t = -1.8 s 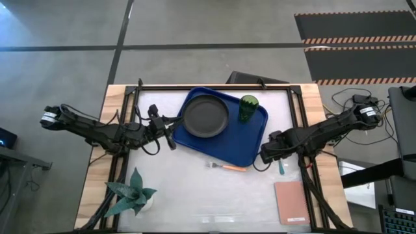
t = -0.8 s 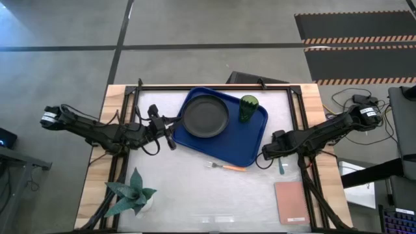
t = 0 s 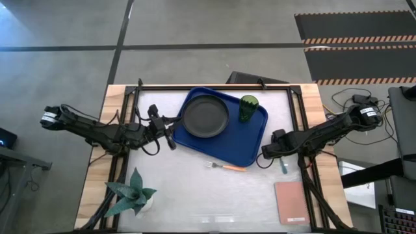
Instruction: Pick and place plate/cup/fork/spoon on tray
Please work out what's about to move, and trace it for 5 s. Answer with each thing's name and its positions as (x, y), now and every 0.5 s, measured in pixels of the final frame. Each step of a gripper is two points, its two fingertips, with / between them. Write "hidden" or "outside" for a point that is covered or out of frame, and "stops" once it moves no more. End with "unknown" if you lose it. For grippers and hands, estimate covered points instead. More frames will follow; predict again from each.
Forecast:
spoon with teal handle: (280, 155) (269, 154) (259, 152) (252, 150) (251, 147) (251, 144) (250, 142) stops
robot's right gripper: (272, 153)/(272, 153) (266, 156)/(266, 156) (254, 153)/(254, 153) (247, 144)/(247, 144) (245, 140)/(245, 140) (245, 136)/(245, 136) stops

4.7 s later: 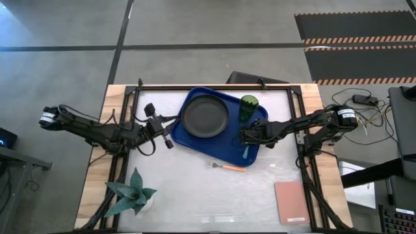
fork with orange handle: (226, 166) (226, 166) (226, 166) (226, 166) (226, 166) (226, 166) (226, 166) (226, 166) (226, 166) (221, 172) (219, 174)
robot's left gripper: (179, 116)/(180, 117) (179, 116)/(180, 117) (179, 116)/(180, 117) (179, 116)/(180, 117) (182, 119)/(182, 120) (186, 126)/(186, 127) (186, 125)/(186, 126) (186, 128)/(187, 129) stops
robot's right gripper: (246, 136)/(246, 136) (244, 136)/(247, 137) (242, 135)/(248, 136) (235, 155)/(240, 150) (241, 179)/(242, 175) (241, 181)/(241, 181) (234, 180)/(234, 180) (226, 171)/(226, 171) (227, 171)/(227, 171) (223, 177)/(223, 177) (222, 178)/(222, 178)

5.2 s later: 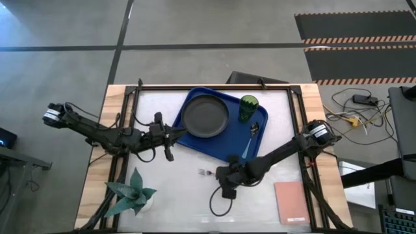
fork with orange handle: (218, 174) (218, 174) (218, 174) (218, 174) (217, 174) (216, 176) (214, 177) (224, 157) (237, 146) (239, 142) (237, 140)
robot's right gripper: (218, 179)/(218, 179) (215, 180)/(215, 175) (217, 179)/(217, 172) (217, 178)/(218, 172) (218, 180)/(218, 174) (218, 179)/(218, 177) (214, 180)/(214, 179) (220, 160)/(221, 160) (232, 152)/(234, 152) (235, 145)/(236, 145) (231, 145)/(233, 145)

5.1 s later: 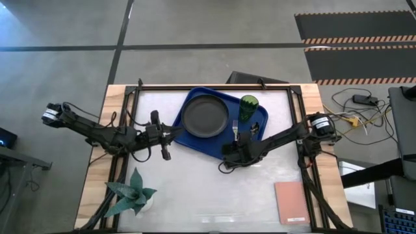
robot's right gripper: (231, 144)/(233, 144) (232, 145)/(233, 145) (230, 145)/(236, 145) (234, 146)/(236, 145) (237, 151)/(237, 151) (234, 153)/(234, 153) (222, 152)/(222, 152) (225, 139)/(225, 139) (225, 139)/(225, 139) (228, 140)/(228, 140) (230, 140)/(230, 140)

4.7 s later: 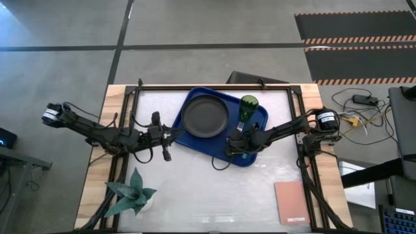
robot's left gripper: (184, 129)/(184, 130) (184, 129)/(184, 130) (184, 129)/(184, 130) (184, 129)/(184, 130) (179, 139)/(179, 141) (160, 133)/(160, 135) (157, 133)/(157, 135) (160, 138)/(160, 139) stops
robot's right gripper: (230, 141)/(230, 141) (230, 141)/(230, 141) (232, 142)/(232, 142) (231, 140)/(231, 140) (225, 147)/(225, 147) (233, 138)/(233, 138) (244, 132)/(244, 132) (256, 131)/(256, 131) (264, 130)/(264, 130) (269, 130)/(269, 130) (264, 138)/(264, 138)

